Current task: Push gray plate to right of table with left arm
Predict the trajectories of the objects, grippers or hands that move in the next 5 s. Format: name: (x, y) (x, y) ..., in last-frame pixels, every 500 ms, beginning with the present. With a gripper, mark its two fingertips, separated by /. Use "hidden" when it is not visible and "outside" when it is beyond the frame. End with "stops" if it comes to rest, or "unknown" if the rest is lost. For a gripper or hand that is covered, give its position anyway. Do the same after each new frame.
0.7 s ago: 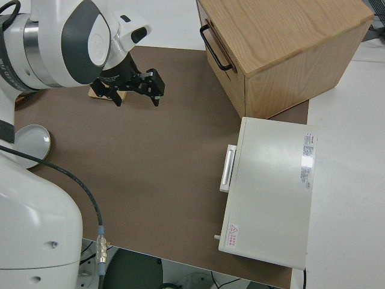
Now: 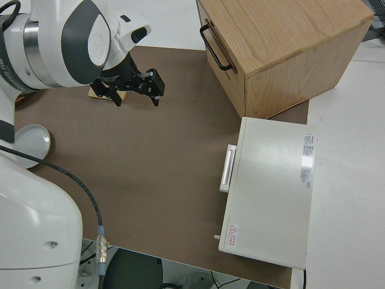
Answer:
gray plate: (29, 146) (29, 146) (29, 146) (29, 146) (29, 146) (29, 146) (40, 147) (53, 149) (66, 150) (95, 154) (124, 157)
left gripper: outside outside outside outside outside (17, 149)/(19, 147) (26, 150)/(28, 148) (37, 151)/(39, 148) (48, 152)/(50, 149) (76, 156)/(78, 154) (104, 161)/(105, 158)

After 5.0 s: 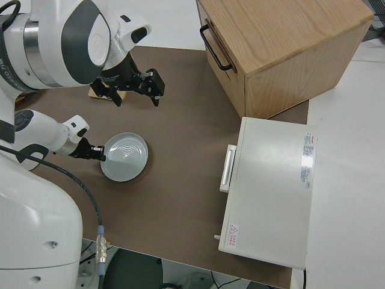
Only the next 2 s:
left gripper: (104, 161)/(105, 158) (89, 153)/(98, 151) (73, 146)/(91, 144) outside outside

